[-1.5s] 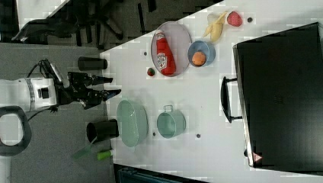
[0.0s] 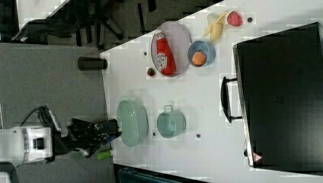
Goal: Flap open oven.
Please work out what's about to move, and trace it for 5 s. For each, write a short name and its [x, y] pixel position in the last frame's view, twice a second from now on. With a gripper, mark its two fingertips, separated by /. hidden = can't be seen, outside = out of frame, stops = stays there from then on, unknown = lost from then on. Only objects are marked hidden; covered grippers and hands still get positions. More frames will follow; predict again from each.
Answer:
oven door with black handle: [238, 101] [238, 101] [238, 101] [238, 101] [238, 101] [238, 101] [237, 100] [233, 100] [229, 99] stops
black robot gripper: [117, 123]/[122, 133] [147, 124]/[151, 128] [176, 115]/[181, 118] [206, 106]/[211, 108] [222, 101]/[228, 101] [230, 100]/[235, 98] [231, 100]/[235, 99] [224, 99]/[228, 98] [218, 98]/[220, 97] [215, 99]/[218, 98] [217, 101]/[219, 100]

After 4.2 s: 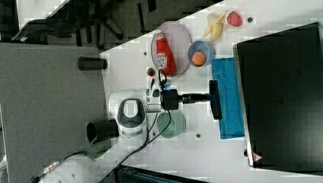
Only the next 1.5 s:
black robot gripper: [215, 98]/[217, 97] [216, 100]/[219, 99] [218, 102]/[220, 102] [219, 104]/[221, 103]

